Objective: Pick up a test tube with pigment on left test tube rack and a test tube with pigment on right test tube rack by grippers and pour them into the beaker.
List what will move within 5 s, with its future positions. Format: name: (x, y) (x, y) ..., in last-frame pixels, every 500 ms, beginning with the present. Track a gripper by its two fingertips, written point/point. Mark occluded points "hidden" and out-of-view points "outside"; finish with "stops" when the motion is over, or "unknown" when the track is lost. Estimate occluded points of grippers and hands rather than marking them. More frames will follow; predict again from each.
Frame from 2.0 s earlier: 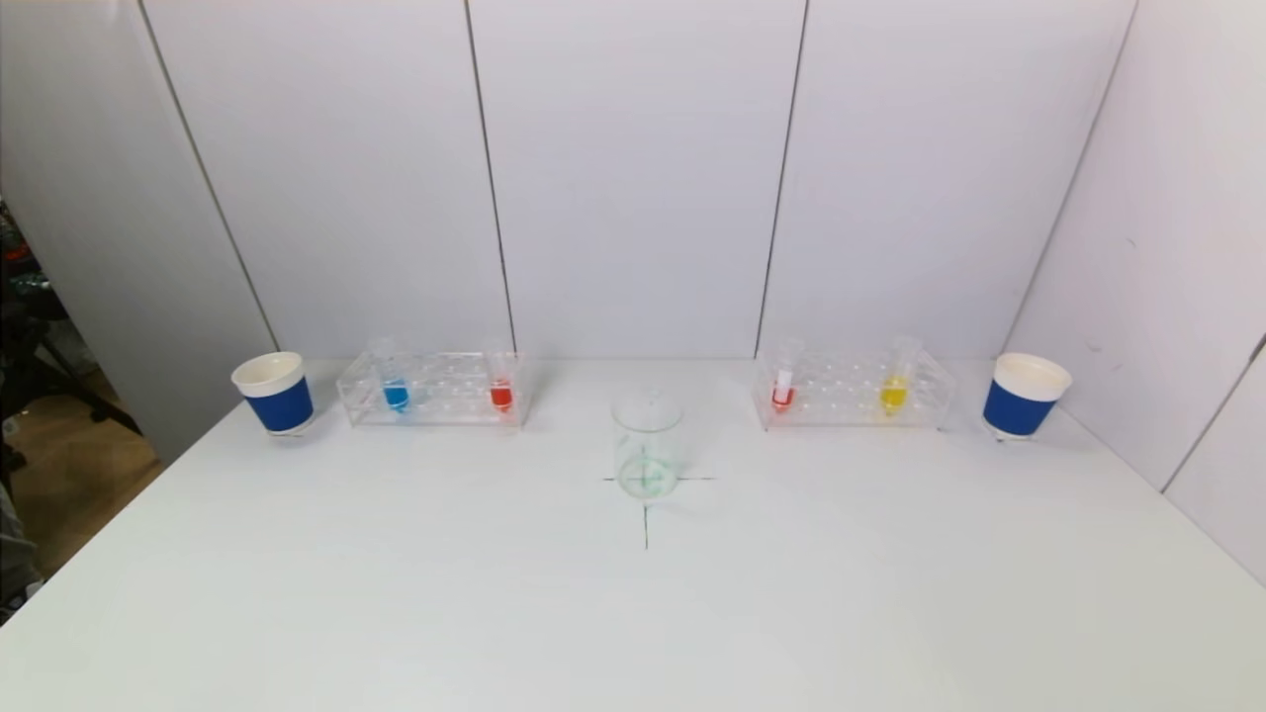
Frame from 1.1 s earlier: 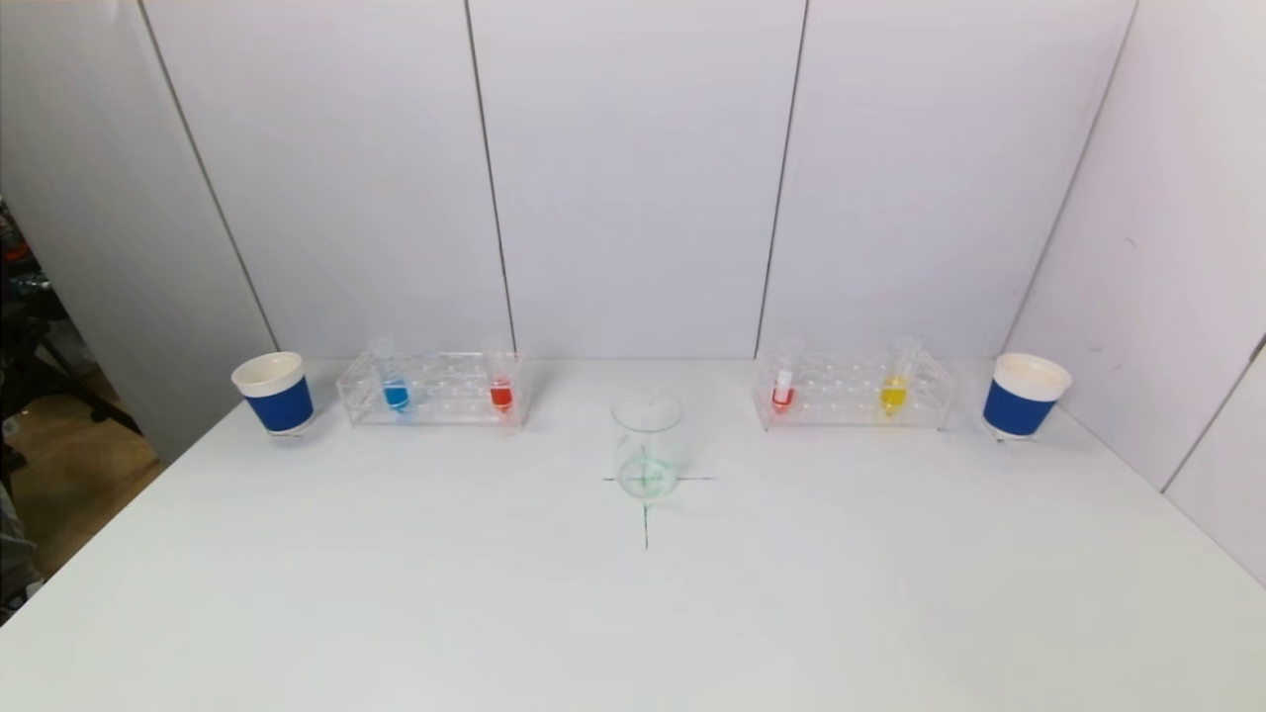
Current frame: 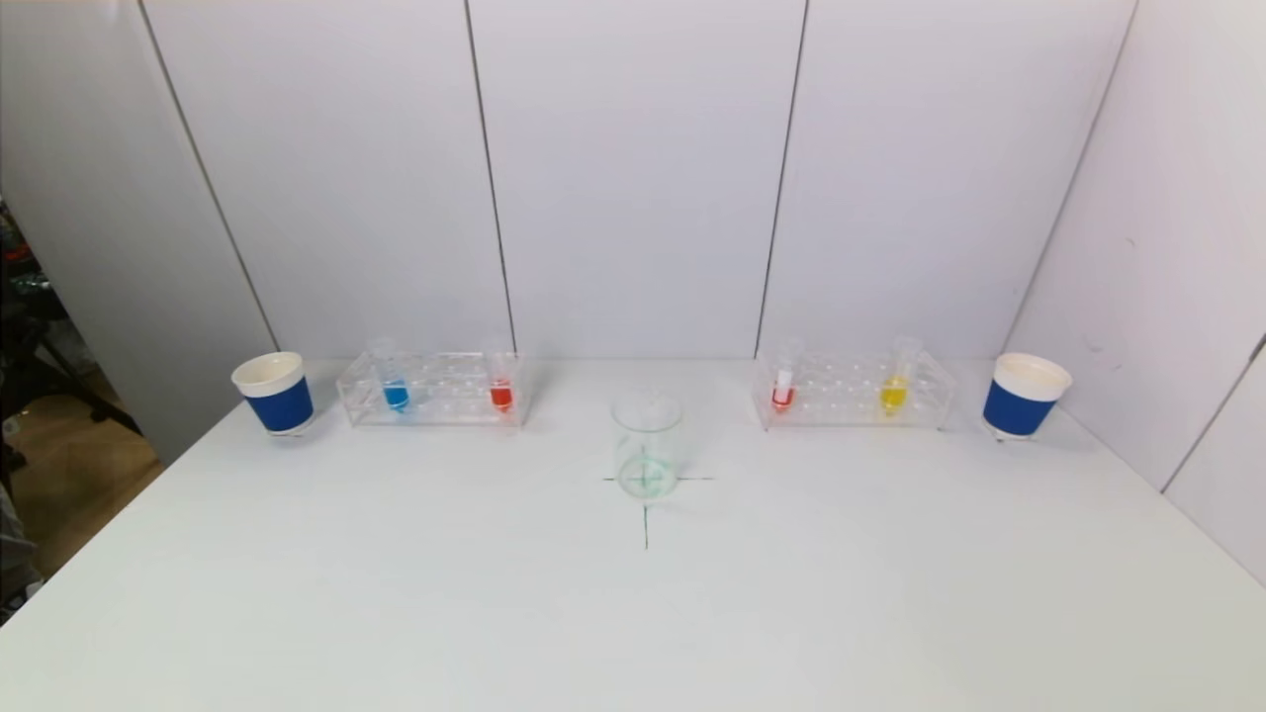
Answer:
robot's left gripper: outside outside outside outside/(100, 378) (73, 351)/(218, 346) (172, 348)/(291, 342) (251, 361)/(350, 359) (289, 386)/(374, 385) (311, 374)/(390, 376) (322, 366)/(399, 368) (328, 365)/(403, 367)

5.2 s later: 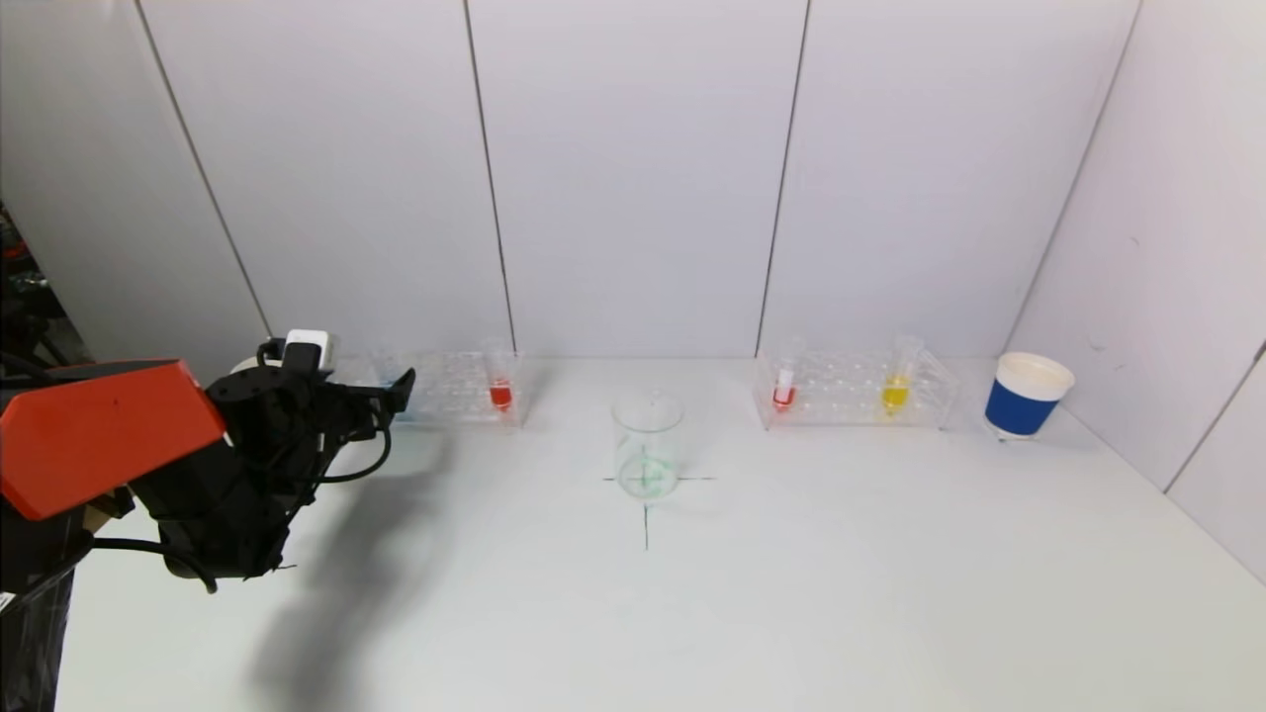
robot's left gripper: (328, 364)/(402, 366) (330, 351)/(404, 353) (335, 347)/(408, 349) (338, 344)/(410, 346) (344, 343)/(416, 346) (345, 341)/(417, 344) (346, 340)/(417, 343) (346, 341)/(417, 343) (350, 341)/(415, 343) (373, 342)/(391, 342) (373, 342)/(390, 342)

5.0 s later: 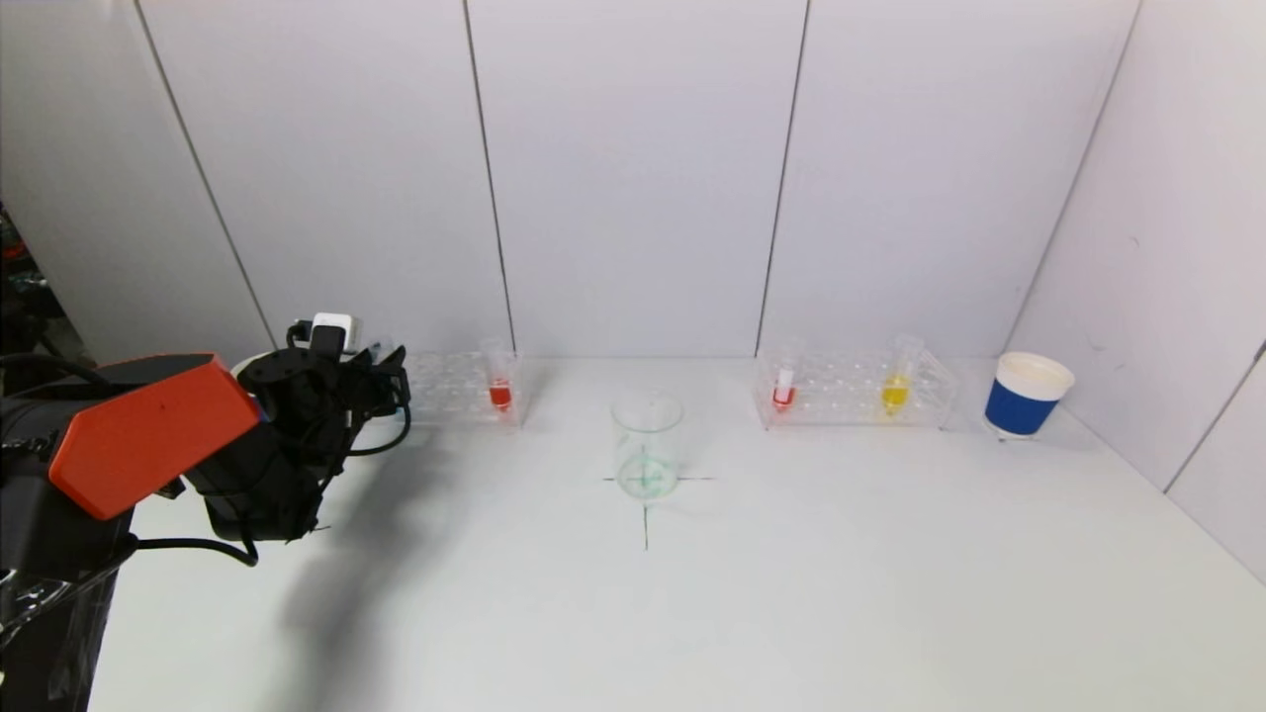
test tube with blue pigment: (392, 378) (387, 368) (373, 340) (355, 281) (394, 219) (488, 224) (544, 287) (553, 354) (548, 376) (573, 382) (586, 356)
robot's left gripper: (373, 342)/(390, 342) (371, 337)/(388, 337) (358, 304)/(376, 304) (328, 230)/(348, 231) (381, 158)/(402, 160) (496, 160)/(517, 164) (569, 255)/(584, 269) (582, 313)/(591, 332) (577, 344)/(579, 364) (606, 359)/(606, 379) (612, 324)/(611, 344)

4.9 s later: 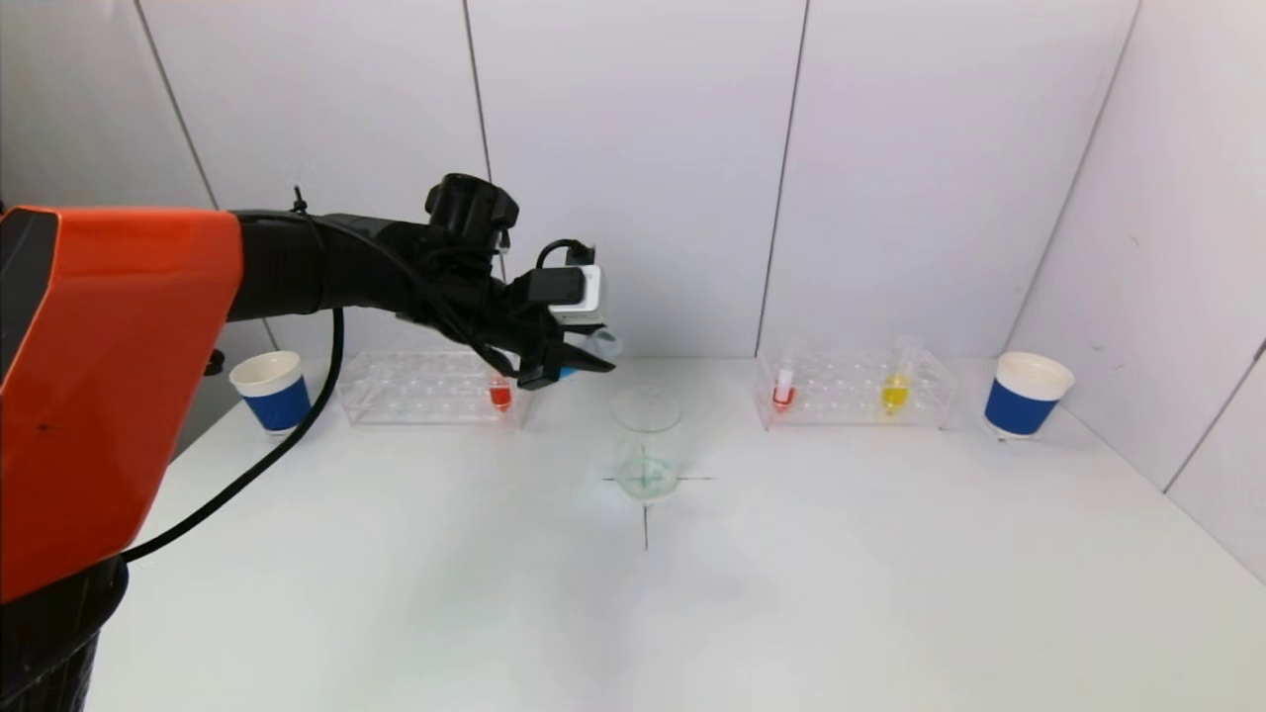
test tube with blue pigment: (586, 358) (591, 339) (599, 326) (606, 323) (612, 324) (616, 328) (618, 335) stops
robot's left gripper: (612, 328)/(611, 349) (618, 315)/(617, 336) (624, 308)/(624, 328) (630, 305)/(630, 325) (636, 304)/(637, 324) (639, 310)/(639, 330) (639, 314)/(640, 334) (641, 316)/(641, 337) (646, 327)/(645, 347) stops

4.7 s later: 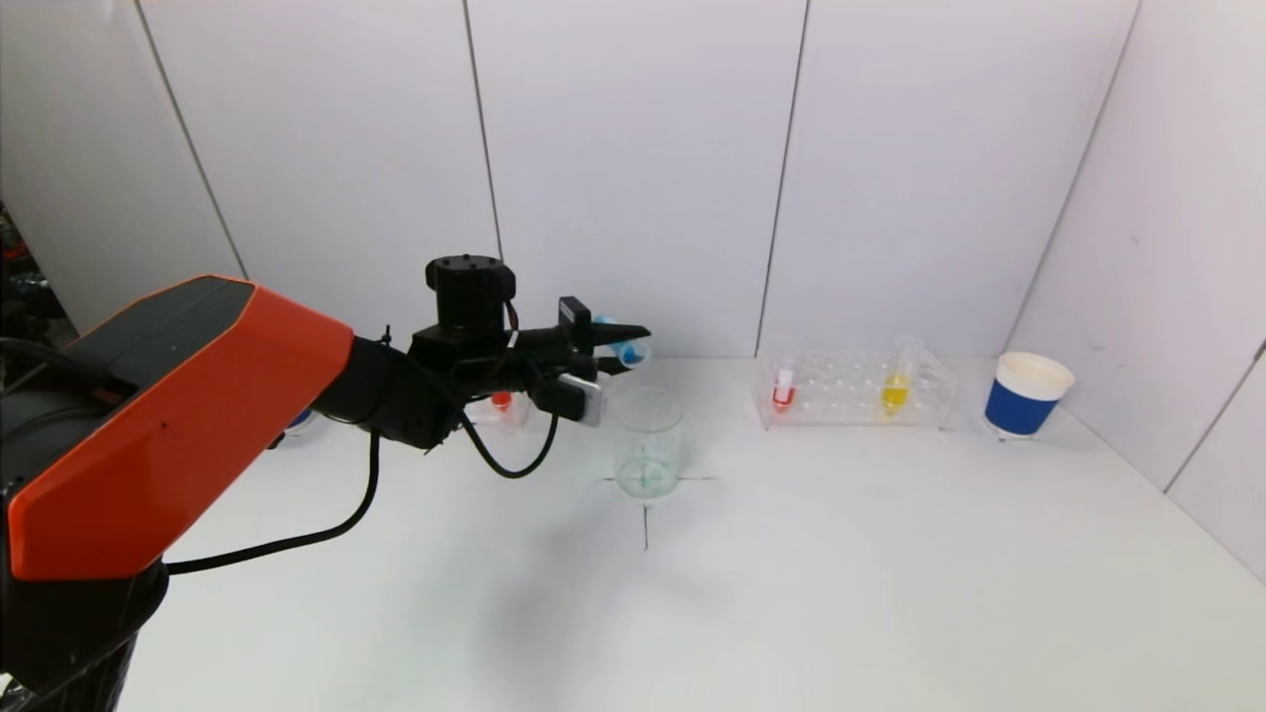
test tube with blue pigment: (623, 342) (621, 344) (621, 340) (621, 336) (623, 329) (628, 322) (638, 322) (624, 300) (601, 269) (504, 235) (395, 200)
robot's left gripper: (645, 326)/(643, 345) (644, 328)/(642, 346) (640, 323)/(638, 341) (642, 319)/(639, 336) (645, 317)/(641, 333) (654, 309)/(649, 324) (664, 313)/(659, 328) (661, 311)/(656, 327) (621, 245)/(623, 265) (542, 171)/(555, 189) (409, 105)/(435, 117)

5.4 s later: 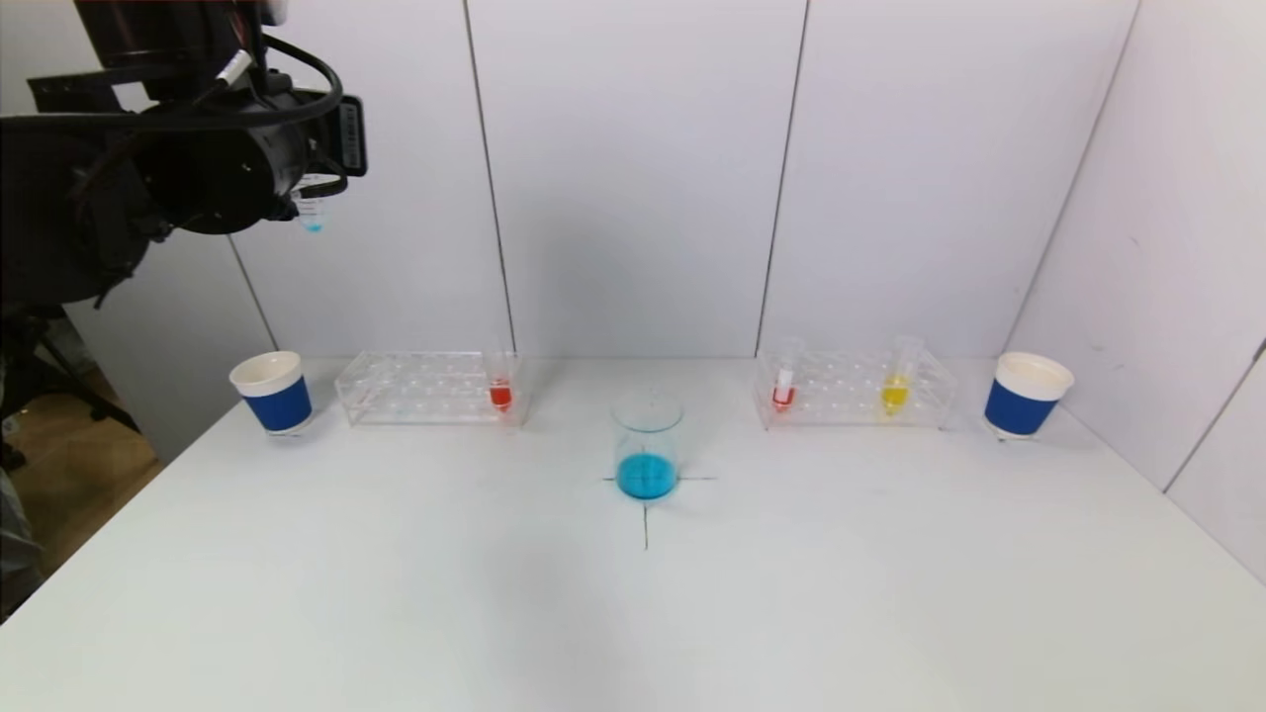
test tube with blue pigment: (309, 172) (223, 234) (160, 293) (190, 312) (247, 327) (268, 338) hidden hidden hidden hidden hidden
robot's left gripper: (272, 96)/(305, 99) (153, 171)/(190, 167) (101, 240)/(135, 233) (141, 277)/(169, 270) (199, 283)/(222, 278) (224, 296)/(245, 292) (229, 311)/(250, 307) (230, 321)/(250, 317) (232, 325)/(251, 320) (231, 326)/(251, 321) (221, 327)/(259, 318)

